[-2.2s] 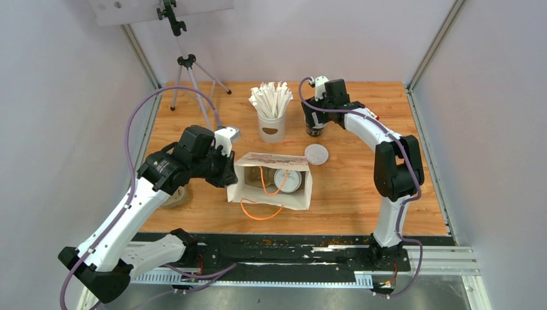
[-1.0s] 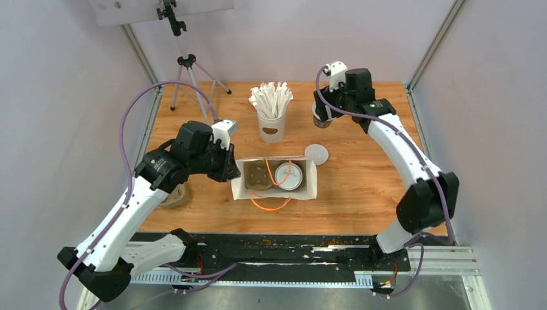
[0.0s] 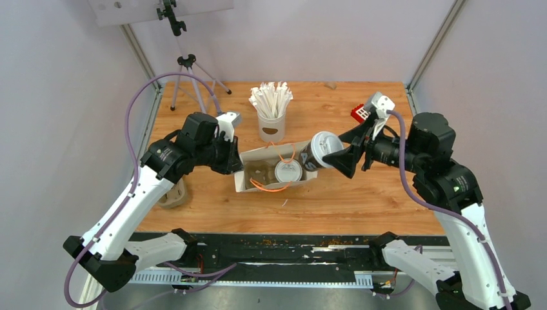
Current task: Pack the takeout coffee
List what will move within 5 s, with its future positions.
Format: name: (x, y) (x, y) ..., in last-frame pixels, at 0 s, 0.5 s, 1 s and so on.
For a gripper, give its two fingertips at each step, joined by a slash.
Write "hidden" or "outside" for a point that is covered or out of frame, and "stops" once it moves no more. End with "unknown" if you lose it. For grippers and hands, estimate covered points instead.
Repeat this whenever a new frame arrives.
dark coffee cup with white lid: (320, 152) (300, 166) (278, 176) (266, 181) (261, 179) (259, 176) (259, 175) (260, 175) (261, 176) (256, 174) (254, 170)
dark coffee cup with white lid: (288, 171) (287, 173) hidden hidden hidden hidden (281, 164) (282, 164) (282, 164) (278, 160) (276, 157)
robot's left gripper: (242, 167)/(243, 167) (242, 167)/(243, 167) (238, 166)/(241, 167) (228, 169)/(236, 171) (233, 176)/(236, 176) (237, 178)/(237, 178) (225, 173)/(232, 174) (224, 171)/(234, 174) (234, 177)/(235, 177) stops
robot's right gripper: (324, 156)/(337, 137) (302, 173)/(312, 151) (280, 185)/(284, 159) (272, 194)/(272, 167) (268, 195)/(266, 169) (261, 194)/(257, 169) (265, 193)/(262, 168) (267, 195)/(264, 170) (267, 195)/(264, 170) (261, 195)/(256, 171) (259, 188)/(255, 164)

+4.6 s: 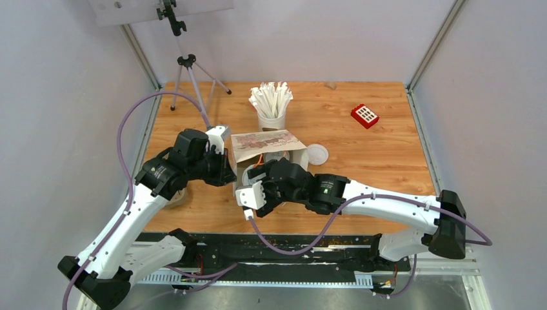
dark coffee cup with white lid: (255, 173) (254, 169) (253, 167) (249, 165) (248, 164) hidden hidden hidden hidden hidden hidden
robot's left gripper: (236, 178)/(236, 178) (236, 179)/(236, 179) (233, 178)/(233, 178) (231, 178)/(231, 178) (231, 179)/(231, 179) (231, 179)/(231, 179) (231, 179)/(231, 179) (230, 179)/(230, 179) (230, 179)/(230, 179) (227, 178)/(228, 179) (223, 180)/(230, 180)
robot's right gripper: (259, 192)/(255, 169) (260, 186)/(256, 162) (260, 183)/(253, 161) (251, 181)/(243, 161) (253, 176)/(247, 156) (251, 178)/(244, 159) (248, 173)/(242, 154) (249, 170)/(244, 151) stops

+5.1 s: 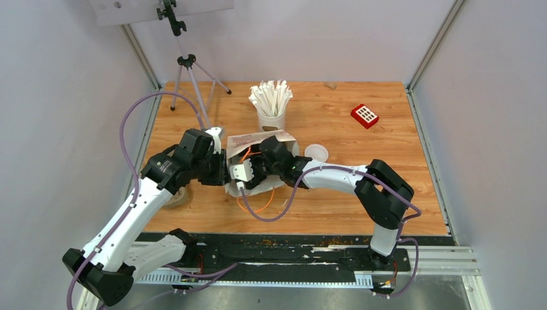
robot's right gripper: (248, 169)/(243, 148) (247, 170)/(243, 147) (247, 170)/(243, 147) (248, 170)/(244, 147) (246, 168)/(243, 152) (241, 164)/(240, 154) (239, 164)/(238, 156) (238, 162)/(237, 155) (238, 162)/(237, 155) (242, 165)/(240, 156) (254, 170)/(253, 160)

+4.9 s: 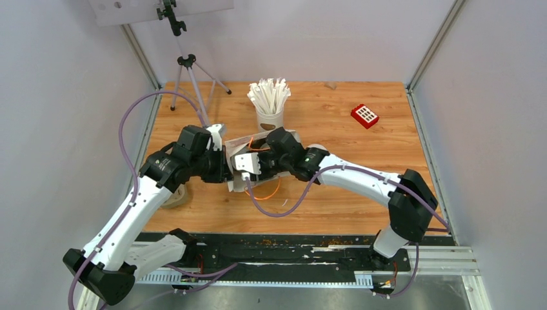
paper bag with orange handles: (262, 160) (262, 162) (266, 165) (270, 163) (270, 165) (266, 161) (268, 150) (265, 140) (272, 150) (272, 153) (270, 154)
dark coffee cup with white lid: (244, 162) (243, 163) (246, 164) (255, 162) (252, 172) (250, 168) (250, 156) (250, 145) (254, 156) (254, 160) (254, 161)
dark coffee cup with white lid: hidden hidden (275, 164) (286, 161) (281, 168) (278, 163) (278, 154) (277, 148) (283, 157) stops
robot's left gripper: (233, 178)/(233, 178) (232, 179)/(232, 179) (232, 175)/(232, 175) (236, 172)/(236, 172) (237, 178)/(237, 178) (229, 173)/(238, 172) (226, 158)/(237, 156) (222, 148)/(235, 147) (221, 147)/(235, 146) (227, 157)/(239, 155) (234, 153)/(234, 153)
robot's right gripper: (252, 170)/(251, 160) (260, 166)/(259, 155) (264, 160)/(264, 149) (264, 155)/(266, 143) (262, 163)/(264, 153) (260, 160)/(263, 146) (252, 141)/(260, 126) (251, 134)/(259, 121) (255, 142)/(262, 130) (255, 151)/(262, 139) (254, 154)/(261, 141)

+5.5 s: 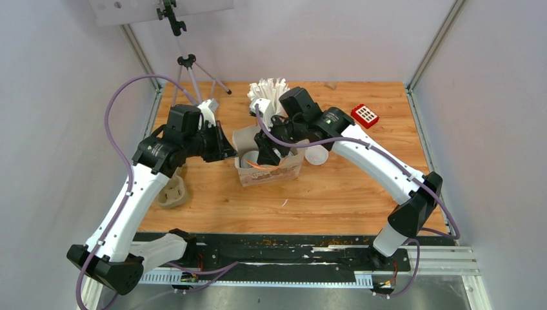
white wrapped straw: (277, 102) (277, 102) (277, 102) (277, 102) (277, 102) (277, 102) (279, 99) (292, 83) (315, 85) (308, 112) (280, 129)
robot's left gripper: (237, 153)/(237, 153) (235, 157)/(235, 157) (223, 161)/(234, 159) (207, 151)/(231, 150) (203, 151)/(227, 150) (202, 150)/(227, 149) (200, 149)/(225, 149) (205, 154)/(230, 154) (201, 152)/(226, 153) stops
robot's right gripper: (259, 161)/(265, 148) (260, 135)/(269, 121) (269, 97)/(283, 86) (287, 87)/(298, 81) (285, 87)/(293, 83) (285, 88)/(288, 86) (287, 85)/(288, 84) (309, 58)/(309, 57) (342, 63)/(343, 63) (329, 97)/(330, 97) (299, 106)/(300, 106)

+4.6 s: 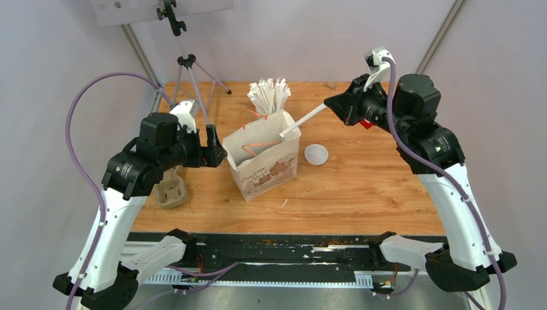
white wrapped straw: (304, 119) (273, 132) (271, 138) (269, 145) stops
robot's left gripper: (200, 152)/(226, 153) (197, 152)/(223, 152) (194, 152)/(221, 153) (189, 152)/(216, 153) (187, 161)/(215, 161) (189, 162)/(215, 162) stops
robot's right gripper: (326, 100)/(326, 100) (292, 109)/(293, 108) (277, 114)/(279, 114) (283, 85)/(291, 81) (285, 86)/(293, 83) (285, 80)/(291, 77) (281, 82)/(287, 80) (281, 83)/(286, 81) (281, 85)/(283, 84) (281, 77)/(282, 77) (285, 69)/(285, 69)

